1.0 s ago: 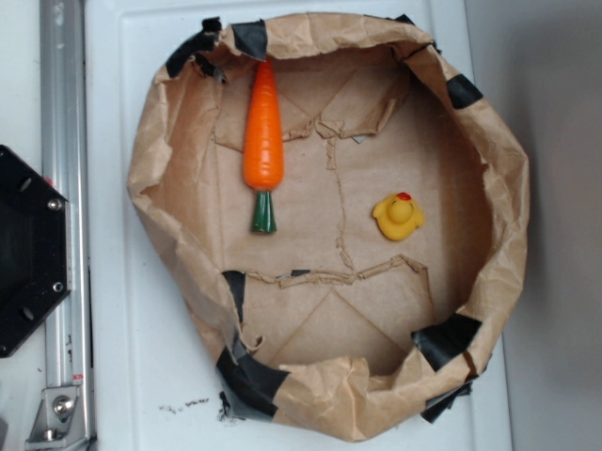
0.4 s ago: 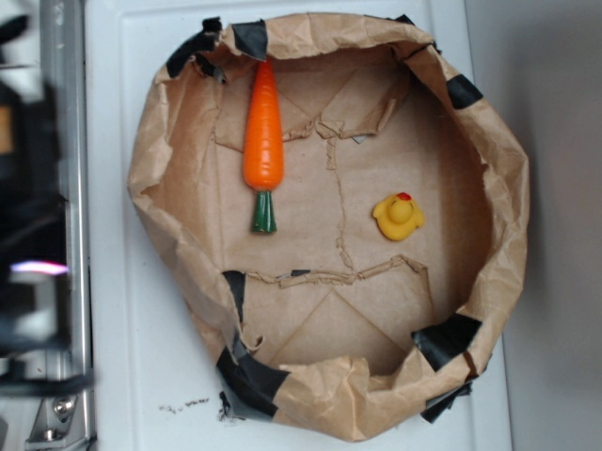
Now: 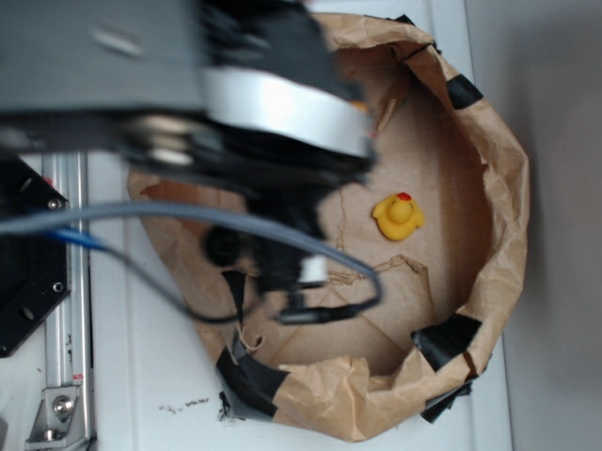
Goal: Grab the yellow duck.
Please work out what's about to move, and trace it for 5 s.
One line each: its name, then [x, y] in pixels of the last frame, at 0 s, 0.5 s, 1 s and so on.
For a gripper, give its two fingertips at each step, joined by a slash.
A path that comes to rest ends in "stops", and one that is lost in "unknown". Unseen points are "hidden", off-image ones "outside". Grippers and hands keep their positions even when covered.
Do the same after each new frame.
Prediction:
yellow rubber duck: [398, 217] hidden hidden hidden [398, 217] [394, 218] [390, 217] [387, 222] [377, 230] [366, 238] [371, 229]
black robot gripper: [288, 258]/[293, 117] [359, 258]/[363, 125] [378, 248]/[380, 124] [383, 236]/[384, 121] [388, 224]/[388, 117] [395, 223]/[393, 129] [402, 237]/[403, 162] [395, 240]/[397, 189] [385, 247]/[387, 203] [375, 254]/[376, 217] [383, 247]/[384, 208]

